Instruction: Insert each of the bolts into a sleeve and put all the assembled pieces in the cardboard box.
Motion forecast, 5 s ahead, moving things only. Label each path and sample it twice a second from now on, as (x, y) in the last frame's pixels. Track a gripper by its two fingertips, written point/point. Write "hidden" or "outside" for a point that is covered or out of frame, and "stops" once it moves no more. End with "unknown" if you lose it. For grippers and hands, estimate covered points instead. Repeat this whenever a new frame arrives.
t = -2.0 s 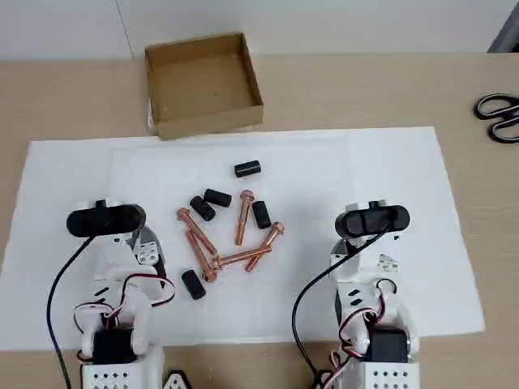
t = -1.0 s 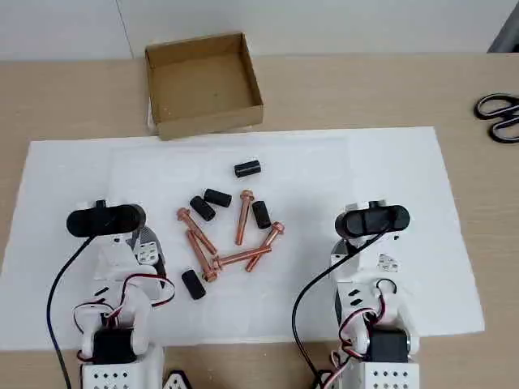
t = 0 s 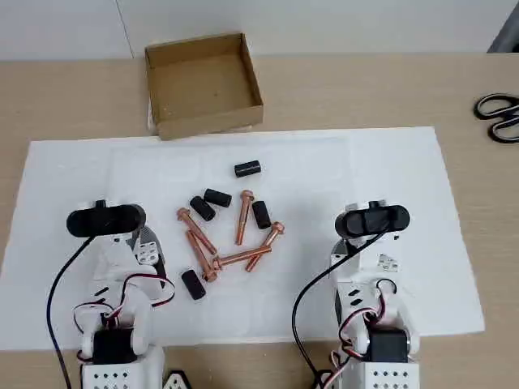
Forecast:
left gripper: (134, 226)/(142, 225) (136, 226)/(144, 225) (139, 225)/(147, 225) (148, 226)/(156, 226) (150, 224)/(158, 224) (152, 201)/(161, 201) (154, 203)/(162, 203) (153, 213)/(161, 211) (144, 222)/(151, 218) (137, 228)/(144, 223) (137, 228)/(144, 223)
right gripper: (346, 231)/(354, 230) (346, 231)/(354, 230) (346, 231)/(354, 230) (345, 231)/(354, 230) (348, 230)/(356, 228) (354, 222)/(362, 219) (328, 200)/(337, 196) (282, 167)/(295, 160) (256, 169)/(269, 152) (243, 176)/(255, 153) (244, 176)/(253, 156)

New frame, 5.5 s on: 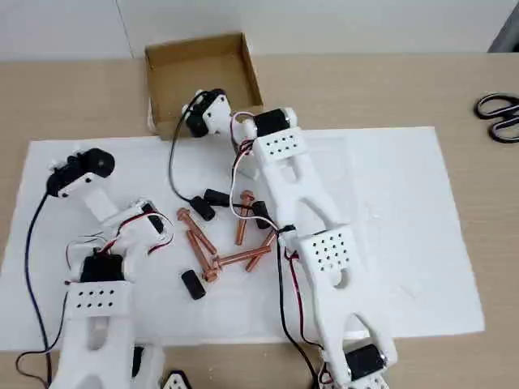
black sleeve: hidden hidden hidden hidden hidden hidden (288, 157) (294, 168) (299, 179) (303, 186) (305, 188)
right gripper: (246, 177)/(251, 159) (245, 175)/(250, 159) (245, 174)/(249, 159) (250, 171)/(255, 158) (262, 166)/(271, 155) (274, 161)/(286, 151) (283, 162)/(297, 154) (288, 172)/(302, 165) (292, 181)/(307, 177) (296, 188)/(311, 185) (298, 190)/(313, 186)

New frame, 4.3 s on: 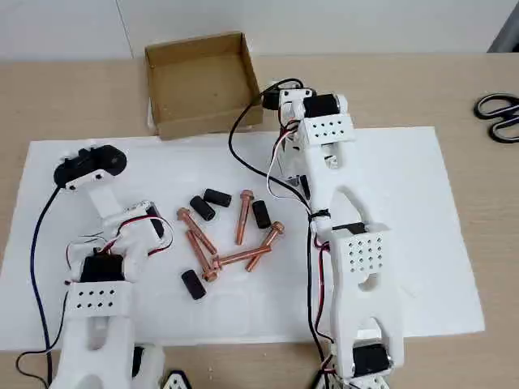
black sleeve: (302, 186) (304, 187) (307, 190) (311, 193) (315, 197) (318, 199) hidden hidden hidden hidden hidden
left gripper: (137, 228)/(144, 224) (137, 228)/(144, 224) (140, 228)/(147, 225) (152, 228)/(160, 226) (164, 228)/(173, 227) (175, 229)/(185, 227) (181, 232)/(196, 220) (187, 234)/(207, 213) (195, 243)/(217, 220) (204, 257)/(230, 244) (205, 262)/(234, 276)
right gripper: (295, 187)/(311, 184) (297, 189)/(312, 186) (299, 191)/(315, 188) (303, 193)/(319, 190) (307, 196)/(323, 193) (310, 199)/(327, 197) (313, 207)/(329, 205) (316, 216)/(332, 212) (317, 221)/(333, 218) (317, 224)/(333, 221) (317, 225)/(333, 222)

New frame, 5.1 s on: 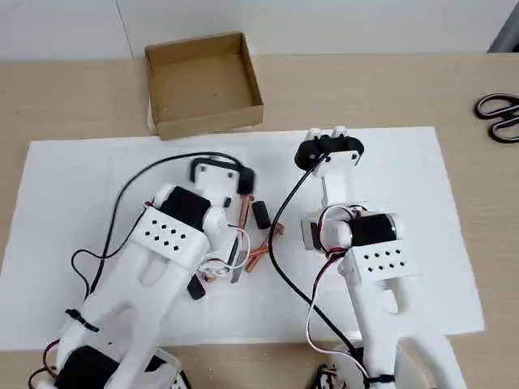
copper bolt: (242, 257) (242, 257) (242, 257) (242, 256) (229, 248) (213, 240) (198, 232) (187, 231) (185, 237) stops
left gripper: (205, 262)/(234, 281) (223, 250)/(230, 272) (230, 249)/(231, 277) (232, 251)/(235, 274) (220, 244)/(221, 261) (204, 234)/(202, 247) (189, 227)/(187, 239) (177, 215)/(175, 232) (170, 198)/(175, 218) (163, 192)/(182, 195) (165, 214)/(174, 217)
right gripper: (317, 225)/(333, 222) (317, 225)/(333, 222) (320, 225)/(336, 222) (346, 216)/(362, 217) (352, 214)/(368, 216) (353, 214)/(369, 216) (353, 214)/(369, 216) (353, 214)/(369, 216) (354, 214)/(370, 216) (354, 208)/(370, 210) (352, 213)/(368, 215)

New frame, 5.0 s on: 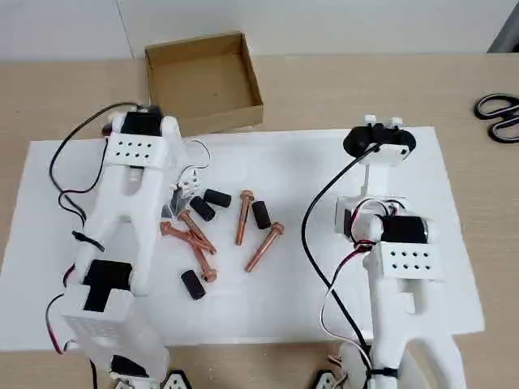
copper bolt: (185, 237) (185, 237) (185, 237) (185, 237) (185, 237) (183, 237) (181, 237) (179, 240) (177, 244) stops
left gripper: (165, 214)/(174, 217) (166, 220)/(176, 220) (165, 233)/(200, 206) (170, 246)/(202, 218) (151, 247)/(178, 217) (164, 259)/(192, 229) (166, 260)/(194, 234) (164, 257)/(184, 239) (161, 254)/(174, 245) (161, 247)/(176, 241) (165, 231)/(195, 224)
right gripper: (352, 213)/(368, 215) (352, 213)/(368, 215) (351, 213)/(367, 215) (351, 213)/(367, 215) (351, 213)/(367, 215) (351, 213)/(367, 215) (352, 212)/(368, 214) (354, 209)/(371, 210) (357, 205)/(374, 206) (352, 205)/(369, 206) (337, 211)/(354, 209)

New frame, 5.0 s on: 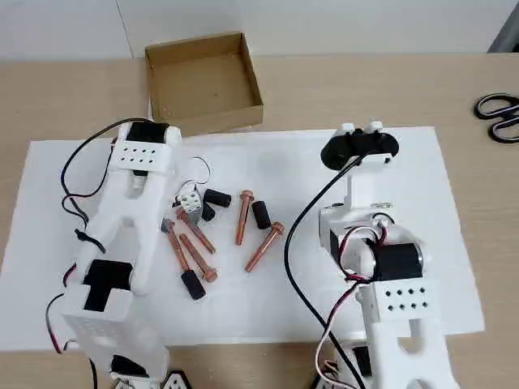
black sleeve: hidden hidden hidden hidden hidden hidden hidden hidden (295, 186) (290, 174) (277, 170)
copper bolt: (196, 230) (196, 230) (196, 230) (196, 230) (197, 230) (198, 229) (200, 226) (194, 212) (179, 181) (164, 152) (156, 155)
left gripper: (165, 231)/(195, 224) (168, 232)/(197, 224) (170, 233)/(199, 224) (173, 233)/(201, 224) (179, 231)/(202, 222) (185, 228)/(203, 221) (189, 224)/(203, 218) (184, 208)/(198, 204) (170, 181)/(187, 177) (156, 157)/(177, 150) (148, 161)/(171, 151)
right gripper: (337, 211)/(354, 209) (337, 211)/(354, 209) (337, 211)/(354, 209) (337, 211)/(354, 209) (336, 215)/(353, 213) (336, 218)/(353, 216) (335, 218)/(352, 216) (334, 214)/(351, 211) (304, 194)/(323, 190) (279, 171)/(298, 163) (265, 166)/(284, 155)

